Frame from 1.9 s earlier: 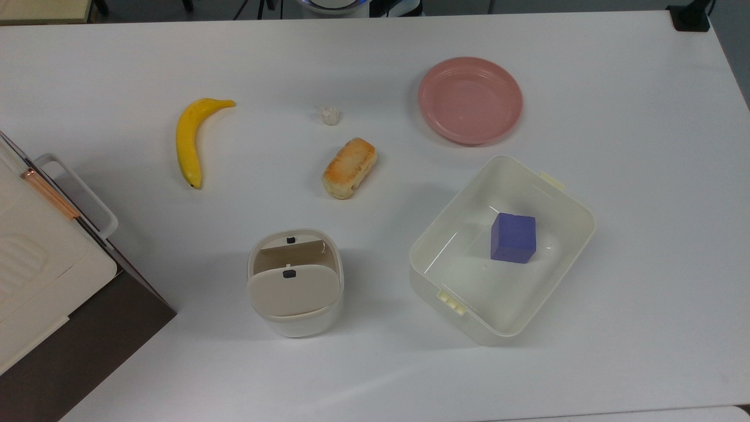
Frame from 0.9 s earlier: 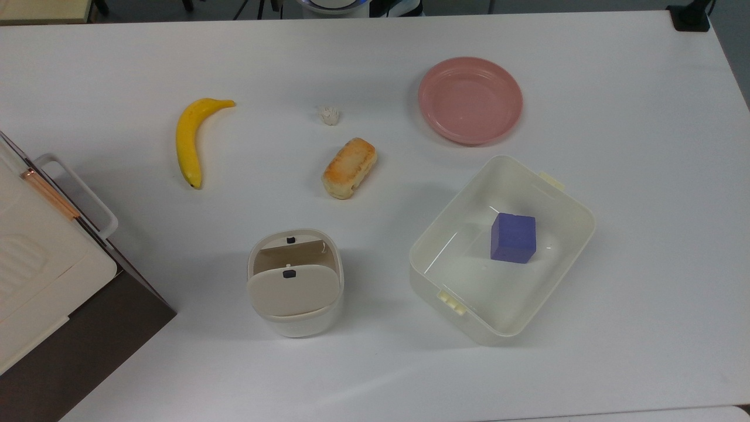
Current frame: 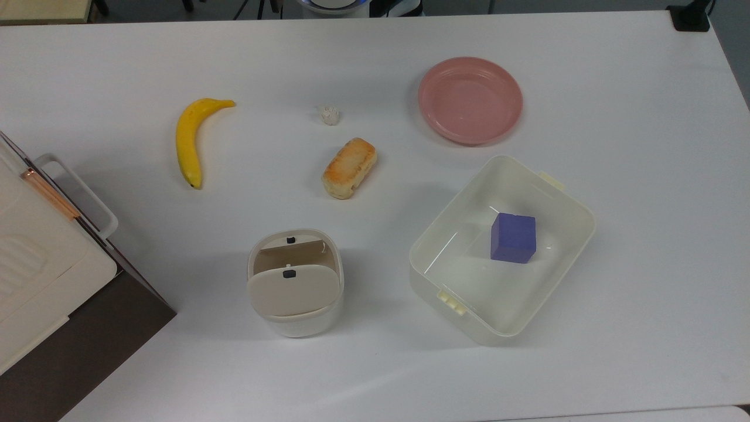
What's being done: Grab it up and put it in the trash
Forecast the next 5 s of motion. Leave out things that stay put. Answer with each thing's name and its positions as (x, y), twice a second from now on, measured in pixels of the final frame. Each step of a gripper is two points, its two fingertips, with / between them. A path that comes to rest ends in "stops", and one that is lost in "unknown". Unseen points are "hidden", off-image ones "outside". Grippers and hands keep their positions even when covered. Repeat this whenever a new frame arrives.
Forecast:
black robot gripper: (204, 1)/(275, 12) (204, 1)/(275, 12) (204, 1)/(275, 12) (204, 1)/(276, 12) (206, 3)/(277, 14) (217, 13)/(288, 20) (252, 40)/(319, 39) (286, 79)/(347, 73) (307, 97)/(359, 88) (310, 105)/(358, 97) (306, 110)/(352, 105)

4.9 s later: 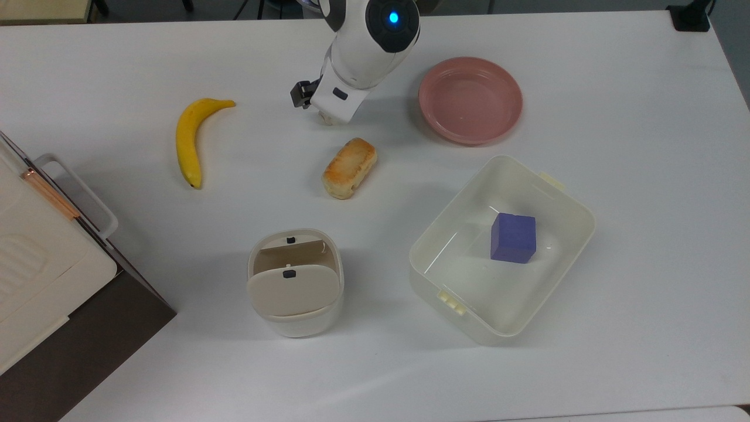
crumpled white paper ball: (329, 115) hidden hidden hidden hidden hidden (320, 138) (317, 146) (310, 165) (308, 212) (302, 250)
black robot gripper: (306, 109)/(353, 104) (305, 114)/(350, 110) (306, 117)/(352, 116) (306, 121)/(349, 121) (317, 124)/(339, 124) (323, 128)/(331, 128) (319, 133)/(325, 133) (314, 140)/(320, 141) (306, 157)/(313, 158) (305, 203)/(312, 204) (300, 241)/(307, 242)

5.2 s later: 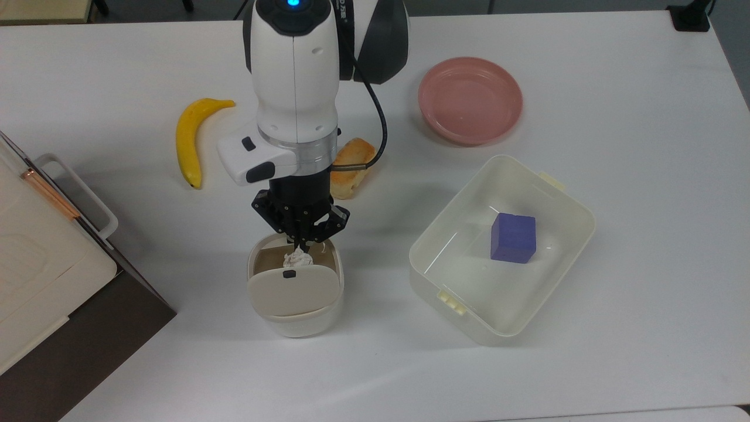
black robot gripper: (296, 252)/(304, 253) (274, 251)/(309, 260) (242, 206)/(305, 225) (206, 122)/(274, 148) outside outside (188, 6)/(261, 21) (192, 16)/(263, 27) (196, 17)/(269, 24) (202, 14)/(275, 21) (208, 12)/(279, 19)

